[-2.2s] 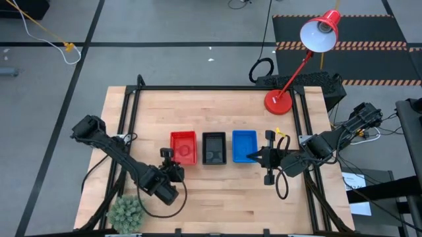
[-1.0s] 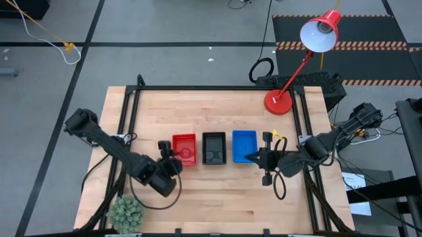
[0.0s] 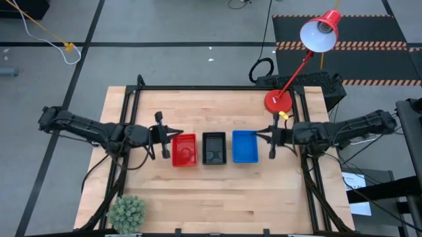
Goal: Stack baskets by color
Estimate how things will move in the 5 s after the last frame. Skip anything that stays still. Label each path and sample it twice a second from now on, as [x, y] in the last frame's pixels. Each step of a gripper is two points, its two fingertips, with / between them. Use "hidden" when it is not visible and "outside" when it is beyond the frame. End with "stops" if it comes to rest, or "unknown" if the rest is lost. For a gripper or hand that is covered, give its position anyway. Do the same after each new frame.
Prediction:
robot's left gripper: [184, 131]/[184, 132] [183, 133]/[183, 133] [183, 134]/[183, 134] [183, 140]/[183, 140] [181, 141]/[181, 142] [180, 145]/[180, 145] [178, 145]/[178, 145] [175, 144]/[175, 145] [170, 146]/[170, 146] [166, 146]/[166, 146] [165, 144]/[165, 145]
robot's right gripper: [251, 134]/[251, 134] [254, 131]/[254, 131] [254, 141]/[254, 141] [256, 142]/[256, 142] [257, 142]/[257, 142] [258, 141]/[258, 141] [262, 140]/[262, 140] stops

